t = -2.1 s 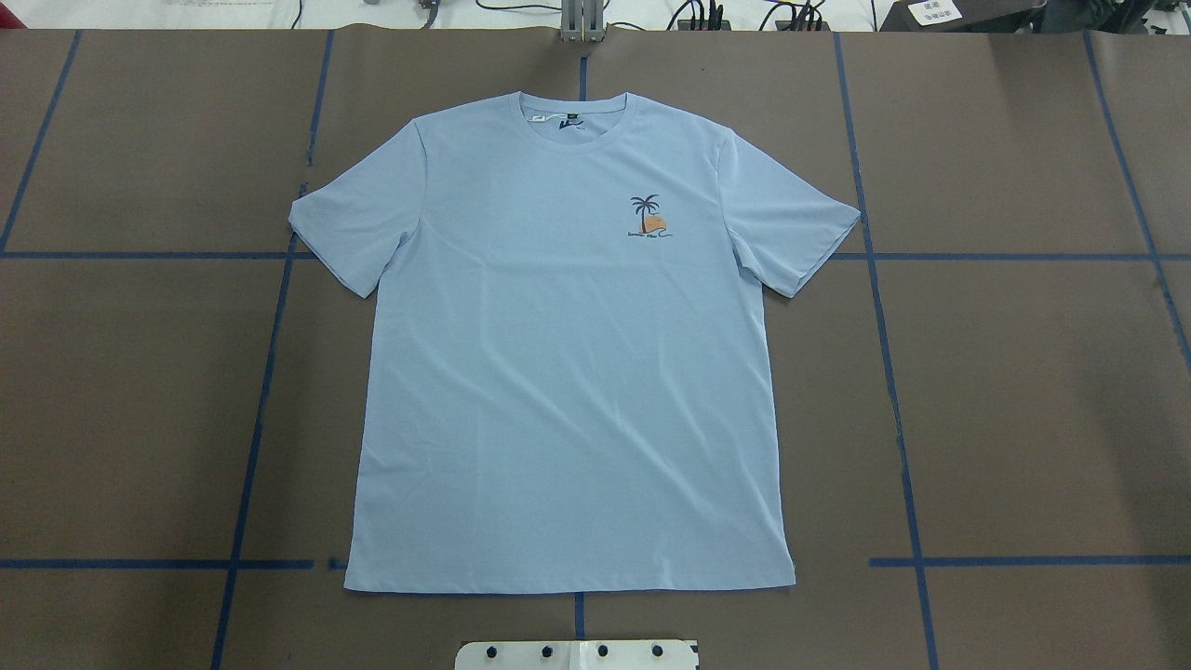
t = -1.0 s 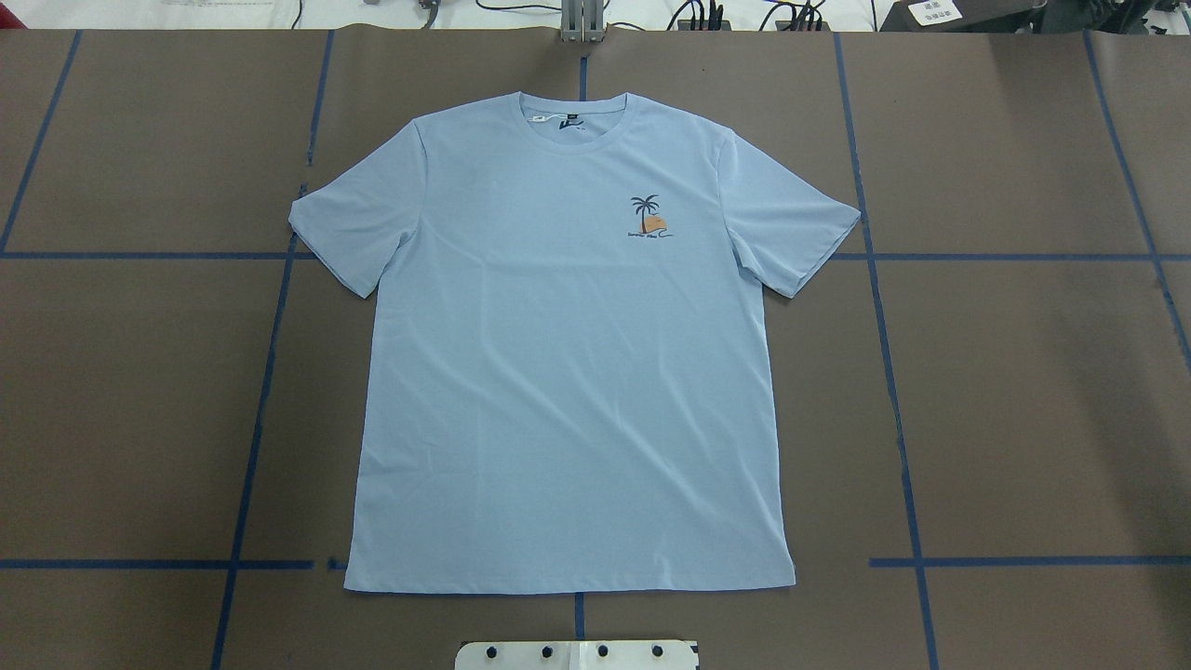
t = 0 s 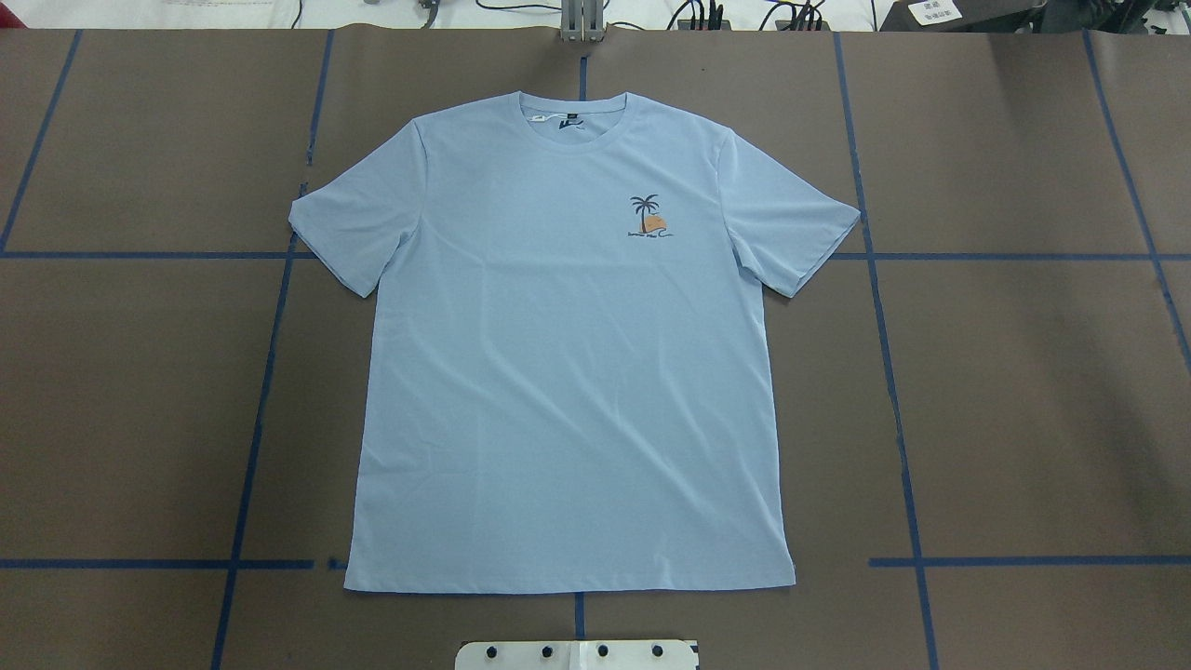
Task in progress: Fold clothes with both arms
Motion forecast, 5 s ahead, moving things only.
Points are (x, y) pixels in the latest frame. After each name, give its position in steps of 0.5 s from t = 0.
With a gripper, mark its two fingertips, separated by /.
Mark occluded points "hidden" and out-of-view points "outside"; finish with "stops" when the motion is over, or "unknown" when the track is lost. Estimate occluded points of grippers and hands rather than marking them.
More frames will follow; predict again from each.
robot's right gripper: outside (983, 143)/(1044, 146) (860, 174)/(906, 175) (838, 194)/(876, 194) (830, 210)/(863, 209) (842, 213)/(850, 212) (812, 185)/(812, 185) (709, 188)/(710, 188) (664, 190)/(666, 190) (633, 177)/(669, 184) (689, 116)/(758, 116)

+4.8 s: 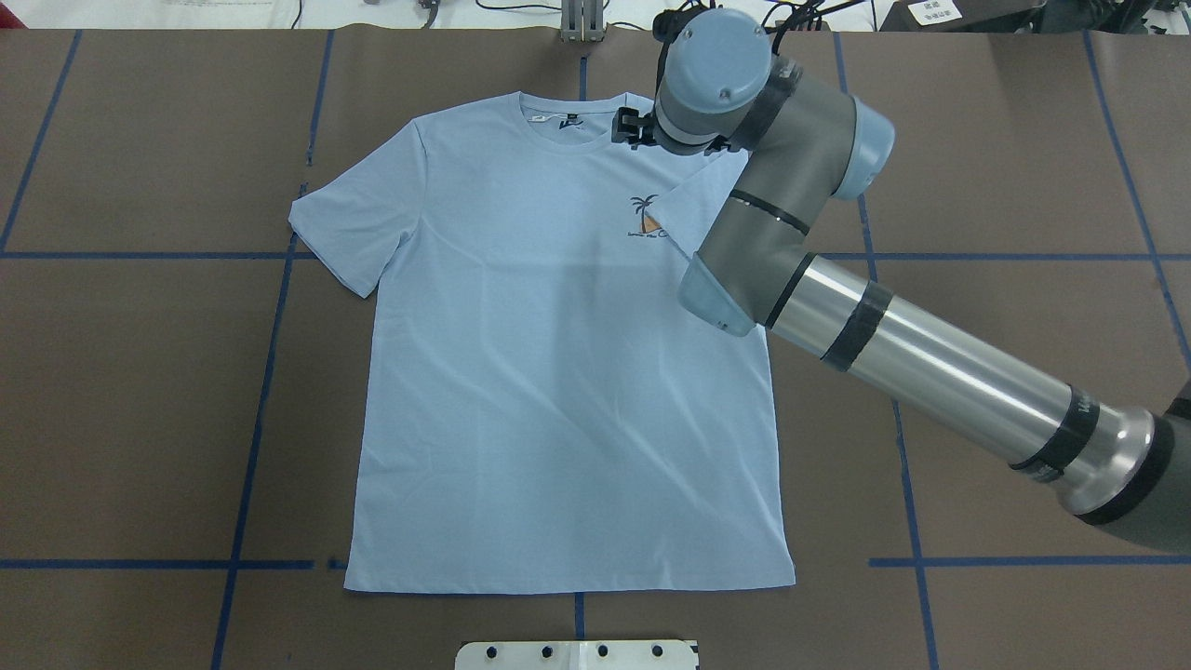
robot's left gripper: outside outside/(25, 134) (173, 154)/(224, 163) (276, 193)/(308, 193) (287, 200)/(317, 201) (303, 202)/(307, 202) (356, 191)/(356, 191) (445, 198)/(446, 198) (477, 202)/(477, 202) (473, 199)/(490, 200) (440, 203)/(505, 207)
robot's right gripper: (647, 137)/(713, 141) (815, 90)/(885, 81) (966, 88)/(1032, 75) (991, 95)/(1057, 82) (991, 95)/(1057, 82) (990, 95)/(1057, 82) (990, 95)/(1056, 82) (991, 95)/(1058, 82) (991, 95)/(1057, 82) (982, 100)/(1049, 89) (906, 161)/(977, 165)

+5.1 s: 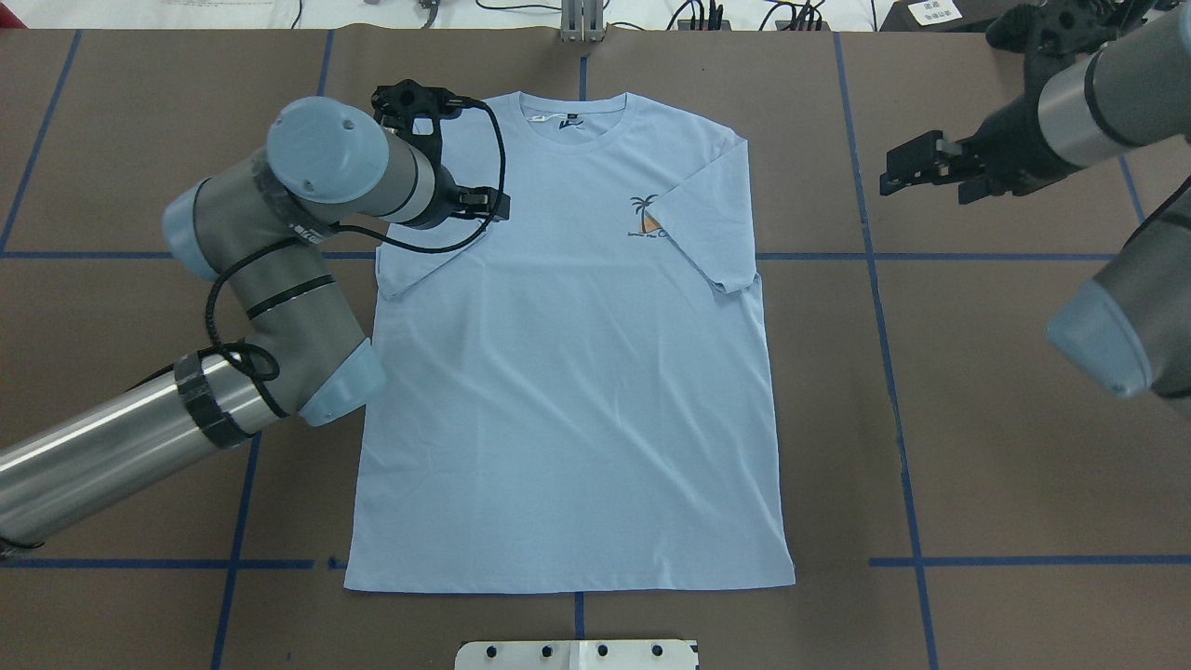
robot's left gripper: (431, 210)/(497, 214) (395, 278)/(464, 282) (347, 396)/(418, 398) (328, 519)/(400, 518) (331, 579)/(388, 572) (349, 594)/(391, 587) (367, 590)/(380, 588) (384, 584)/(385, 583) (397, 582)/(398, 582) stops
robot's right gripper: (883, 188)/(956, 196) (788, 342)/(861, 371) (770, 468)/(835, 506) (767, 488)/(832, 527) (768, 485)/(833, 524) (767, 484)/(833, 524) (767, 486)/(832, 526) (772, 524)/(826, 560) (769, 560)/(822, 591) (764, 564)/(813, 592) (770, 565)/(809, 587)

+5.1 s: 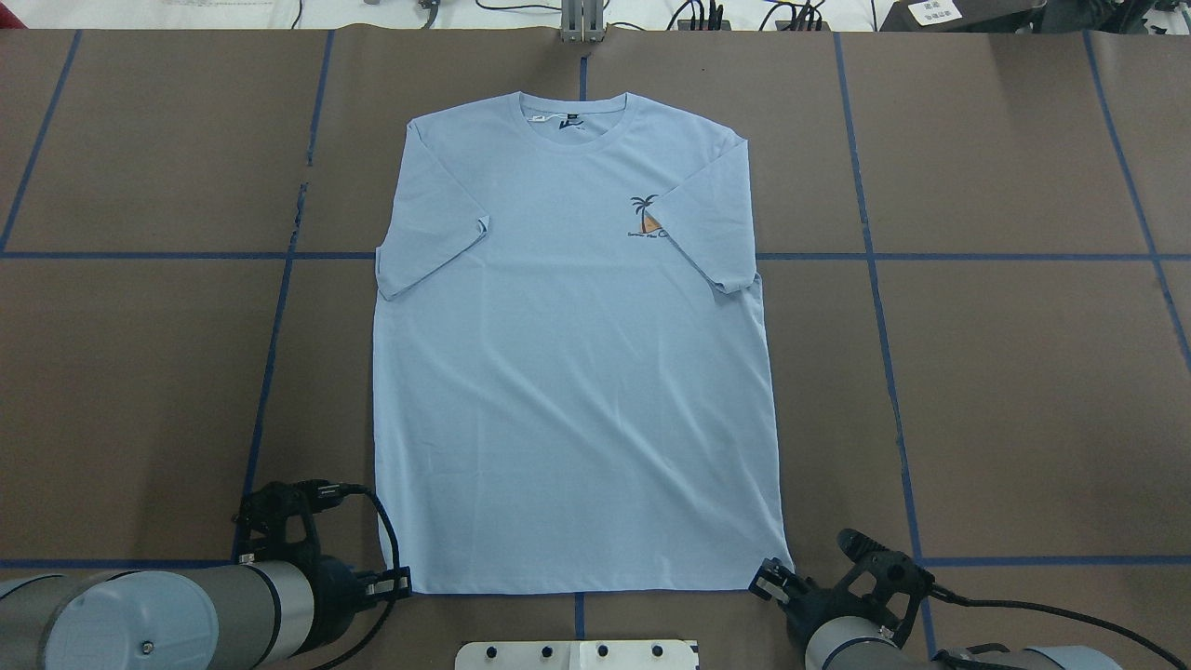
light blue T-shirt: (577, 352) (577, 352) (577, 352) (577, 354) (576, 375) (570, 410) (567, 356) (562, 294) (564, 290) stops
robot's left gripper: (400, 582)/(401, 581) (400, 582)/(401, 582) (401, 582)/(402, 582) (400, 583)/(401, 582) (358, 606)/(359, 606) (302, 578)/(303, 578) (298, 348)/(299, 348) (320, 230)/(321, 230) (359, 192)/(360, 192) (372, 172)/(373, 172) (376, 170)/(377, 170)
robot's right gripper: (771, 565)/(806, 585) (777, 565)/(800, 579) (782, 567)/(795, 574) (789, 559)/(790, 560) (819, 585)/(820, 586) (849, 562)/(851, 562) (828, 398)/(829, 398) (797, 245)/(798, 246) (758, 179)/(759, 179) (738, 163)/(739, 164) (744, 166)/(745, 167)

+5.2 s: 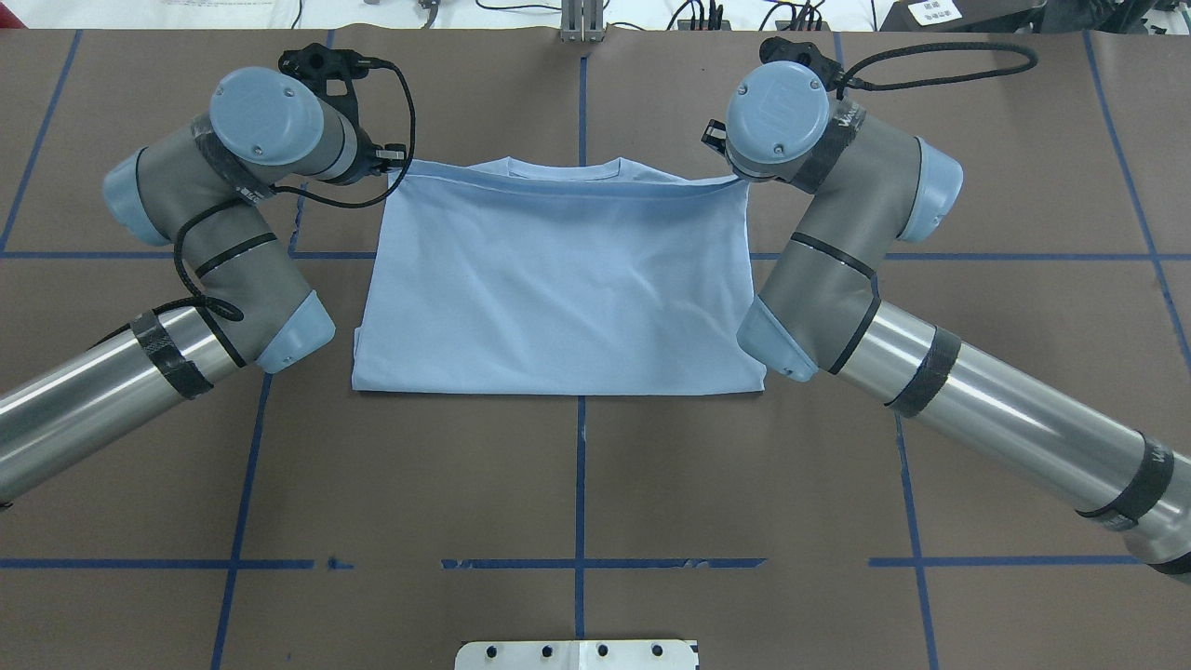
light blue T-shirt: (562, 279) (562, 279) (562, 279) (562, 279) (562, 279) (562, 279) (562, 279) (542, 274) (495, 248) (461, 218) (443, 207)
robot's left gripper: (374, 168)/(377, 168) (346, 170)/(389, 174) (299, 256)/(365, 263) (331, 343)/(384, 343) (350, 360)/(374, 359) (358, 370)/(378, 370) (369, 374)/(372, 374) (344, 337)/(347, 337) (284, 192)/(287, 192) (276, 86)/(278, 87) (243, 71)/(286, 85)
robot's right gripper: (750, 164)/(753, 165) (728, 144)/(780, 161) (724, 146)/(792, 163) (728, 147)/(796, 164) (728, 147)/(796, 164) (729, 148)/(797, 165) (729, 148)/(798, 165) (730, 148)/(798, 165) (729, 147)/(797, 164) (723, 141)/(792, 159) (679, 130)/(747, 150)

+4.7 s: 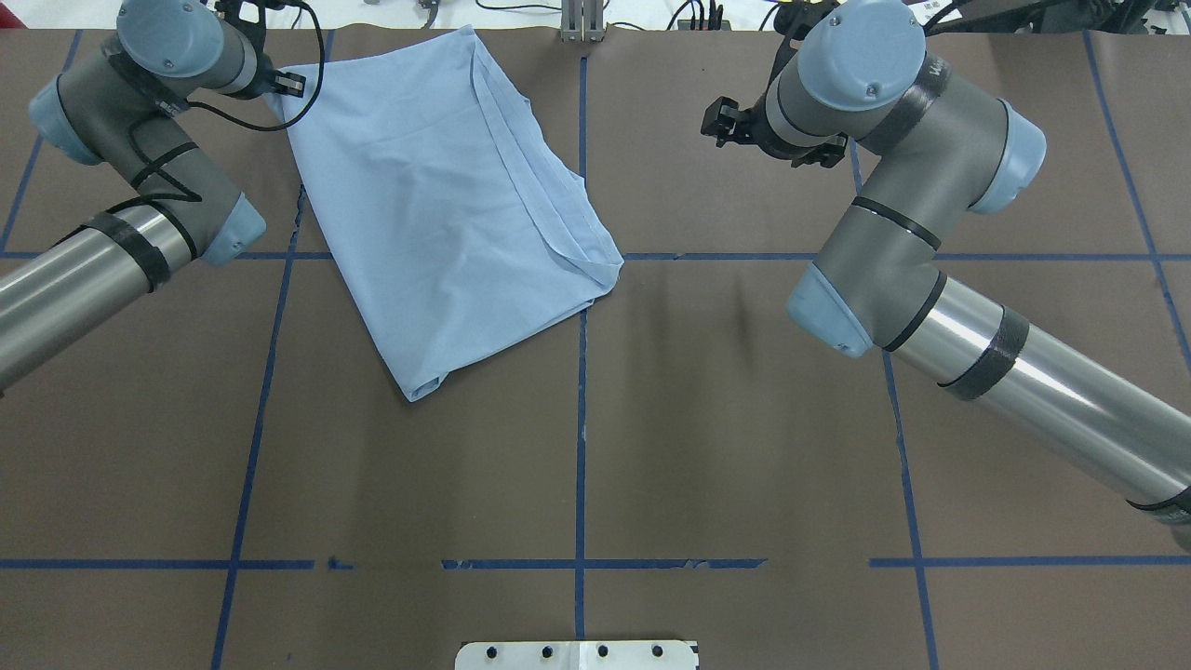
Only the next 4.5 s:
light blue T-shirt: (449, 207) (443, 207) (443, 207) (443, 207) (443, 207) (443, 207) (448, 211) (463, 219) (575, 269) (609, 285)
robot's left gripper: (263, 80)/(280, 86) (229, 69)/(285, 88) (213, 73)/(276, 92) (208, 77)/(271, 96) (205, 82)/(268, 100) (204, 83)/(267, 101) (204, 84)/(267, 103) (206, 87)/(269, 105) (212, 87)/(274, 106) (216, 88)/(278, 106)
robot's right gripper: (716, 139)/(784, 157) (641, 123)/(706, 145) (556, 137)/(616, 156) (545, 166)/(594, 180) (555, 177)/(594, 188) (558, 185)/(587, 192) (567, 184)/(570, 185) (615, 225)/(617, 225) (713, 301)/(716, 301) (717, 328)/(738, 331)

